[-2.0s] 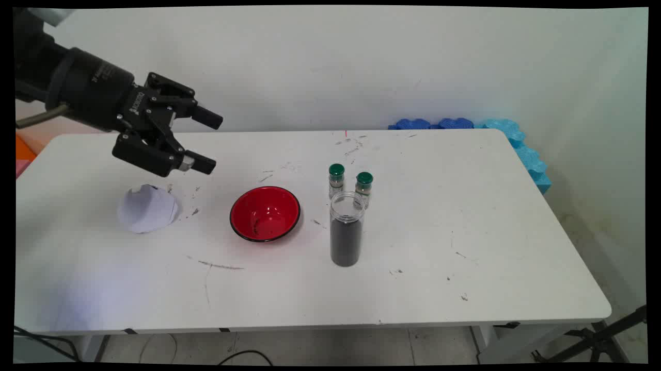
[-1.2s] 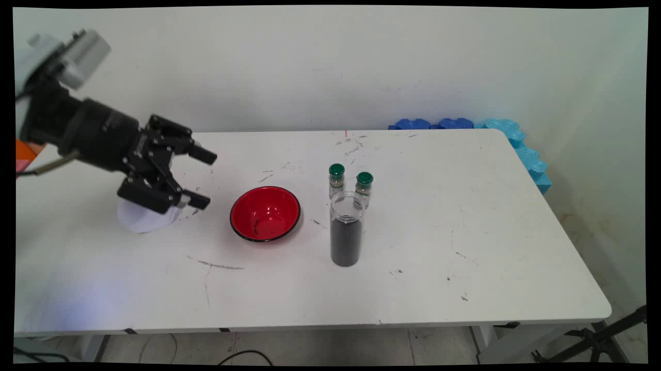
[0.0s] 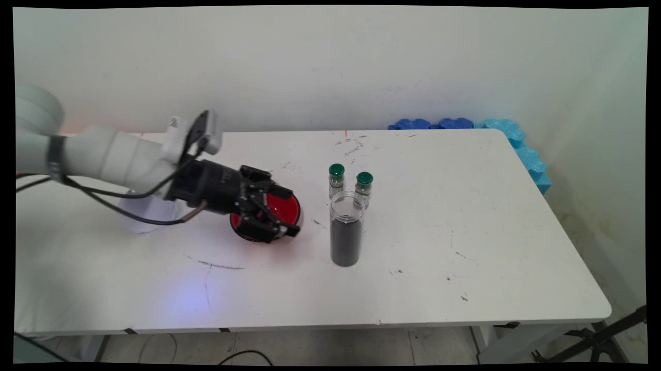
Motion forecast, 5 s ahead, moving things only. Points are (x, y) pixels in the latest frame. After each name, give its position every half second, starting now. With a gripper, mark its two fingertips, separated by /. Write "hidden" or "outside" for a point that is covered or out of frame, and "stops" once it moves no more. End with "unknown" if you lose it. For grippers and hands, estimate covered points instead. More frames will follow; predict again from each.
clear jar of black grains: (346, 230) (346, 230) (346, 230) (346, 230) (347, 230) (340, 227) (316, 217) (275, 205) (240, 194) (227, 201) (226, 214)
black robot gripper: (299, 231)/(292, 195) (324, 235)/(315, 200) (340, 236)/(331, 203) (349, 234)/(340, 202) (353, 233)/(346, 205) (346, 229)/(340, 203) (320, 219)/(316, 191) (277, 206)/(277, 176) (239, 194)/(242, 163) (227, 199)/(231, 170) (230, 203)/(229, 184)

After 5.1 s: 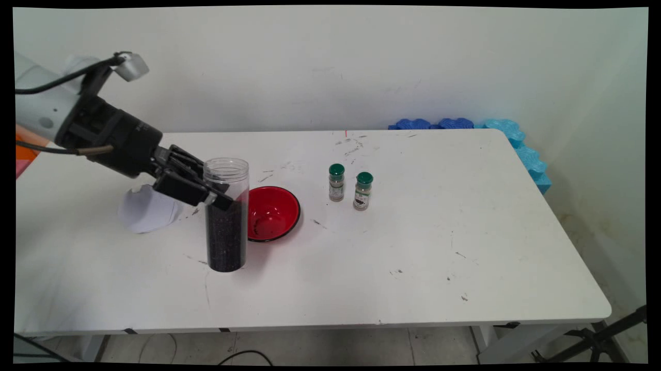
clear jar of black grains: (226, 215) (234, 225) (243, 236) (255, 234) (263, 228) (266, 226) (271, 224) (278, 221) (285, 213) (290, 204) (294, 197)
black robot gripper: (230, 204)/(229, 185) (241, 208)/(234, 202) (251, 212)/(237, 214) (261, 207)/(242, 216) (267, 200)/(245, 216) (268, 197)/(244, 217) (271, 195)/(246, 218) (275, 191)/(254, 218) (281, 184)/(261, 214) (284, 178)/(266, 209) (285, 173)/(271, 205)

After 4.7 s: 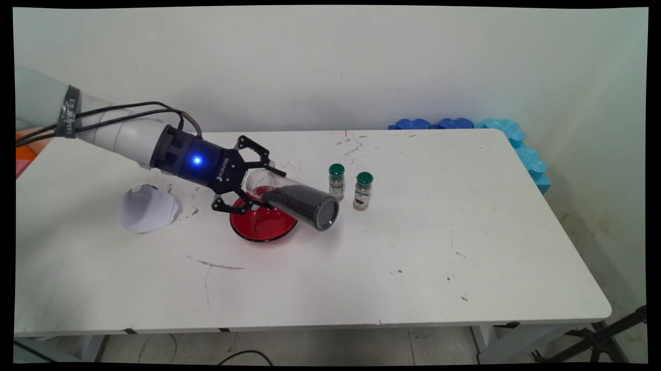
clear jar of black grains: (292, 200) (295, 194) (295, 189) (295, 185) (295, 184) (294, 188) (291, 194) (289, 192) (289, 186) (289, 180) (290, 175)
black robot gripper: (285, 175)/(268, 207) (286, 171)/(272, 203) (286, 167)/(274, 201) (285, 165)/(274, 199) (285, 164)/(274, 198) (285, 165)/(273, 198) (284, 166)/(269, 199) (284, 162)/(268, 190) (287, 156)/(270, 176) (289, 154)/(275, 163) (293, 158)/(282, 152)

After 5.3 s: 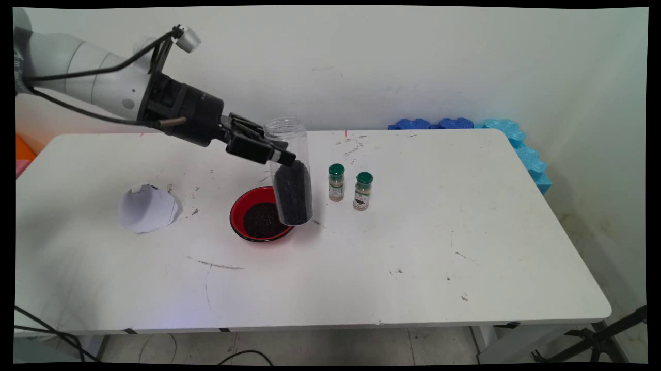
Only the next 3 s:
clear jar of black grains: (290, 172) (293, 171) (294, 172) (294, 177) (303, 190) (318, 210) (326, 223)
black robot gripper: (294, 161)/(286, 147) (295, 169)/(292, 144) (295, 176)/(296, 145) (294, 184)/(296, 151) (304, 197)/(304, 166) (321, 216)/(319, 187) (332, 228)/(327, 200)

